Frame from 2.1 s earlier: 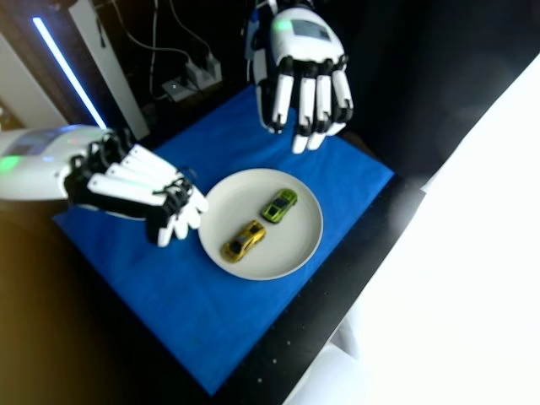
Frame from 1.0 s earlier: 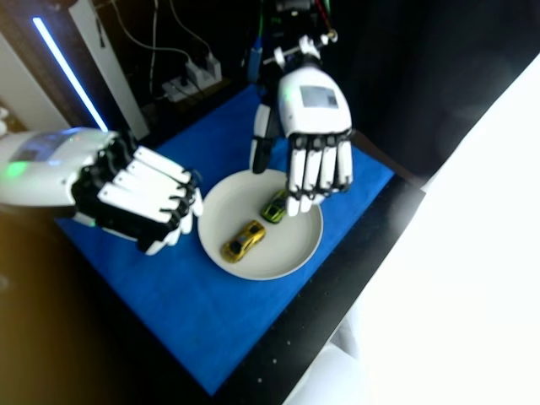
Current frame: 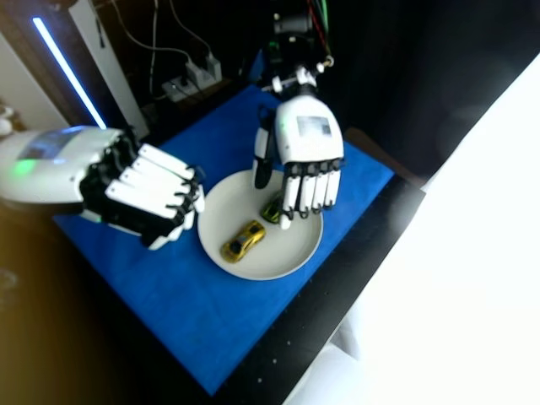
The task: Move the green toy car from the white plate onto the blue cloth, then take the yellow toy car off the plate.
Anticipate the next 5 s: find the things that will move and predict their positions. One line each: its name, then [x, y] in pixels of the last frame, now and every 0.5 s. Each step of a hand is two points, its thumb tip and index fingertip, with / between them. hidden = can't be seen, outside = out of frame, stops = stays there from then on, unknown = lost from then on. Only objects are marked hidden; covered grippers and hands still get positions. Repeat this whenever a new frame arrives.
green toy car: [278, 206] [279, 206] [280, 206] [279, 201] [277, 192] [275, 184] [256, 147] [240, 138] stops
left robot hand: [148, 247]/[172, 238] [146, 248]/[170, 239] [144, 248]/[167, 240] [144, 248]/[166, 240] [145, 248]/[167, 240] [147, 248]/[167, 240] [149, 251]/[166, 243] [150, 254]/[174, 246] [148, 254]/[173, 246] [193, 268]/[214, 261] [230, 276]/[249, 265]
right robot hand: [259, 187]/[284, 227] [259, 190]/[283, 229] [260, 194]/[282, 230] [261, 192]/[280, 224] [263, 187]/[277, 212] [265, 182]/[274, 201] [246, 144]/[252, 157] [226, 135]/[229, 145] [219, 126]/[238, 158] [221, 114]/[258, 151] [225, 110]/[263, 147]

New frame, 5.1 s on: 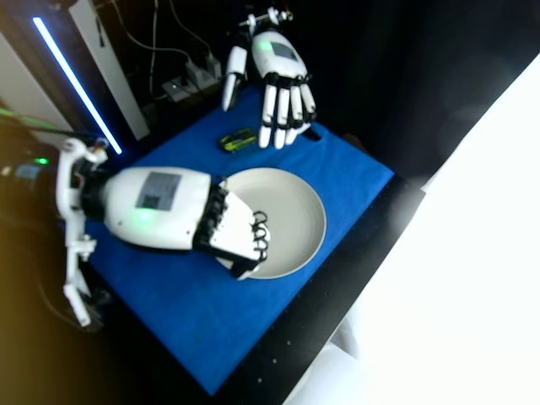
yellow toy car: hidden [246, 240] [246, 240] [246, 240] [246, 240] [246, 240] [246, 240] [248, 242] [249, 245] hidden [197, 205]
left robot hand: [237, 277]/[256, 266] [241, 268]/[272, 256] [252, 267]/[275, 253] [250, 267]/[273, 253] [247, 267]/[267, 252] [237, 267]/[260, 251] [255, 269]/[270, 251] [246, 270]/[260, 248] [243, 269]/[255, 248] [215, 255]/[234, 241] [159, 226]/[188, 212]
right robot hand: [226, 110]/[263, 147] [229, 115]/[261, 148] [229, 116]/[259, 148] [229, 116]/[259, 148] [230, 116]/[261, 148] [231, 116]/[262, 148] [233, 118]/[262, 148] [233, 117]/[262, 146] [235, 117]/[259, 144] [246, 121]/[257, 140] [245, 120]/[259, 140]

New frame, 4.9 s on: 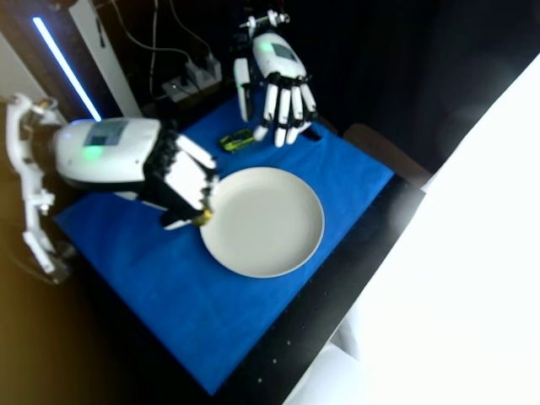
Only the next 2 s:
yellow toy car: [197, 205] hidden [167, 200] stops
left robot hand: [165, 226]/[196, 213] [132, 225]/[158, 212] [160, 213]/[167, 213] outside outside
right robot hand: [246, 121]/[257, 139] [237, 116]/[265, 143] [251, 119]/[263, 122] outside outside

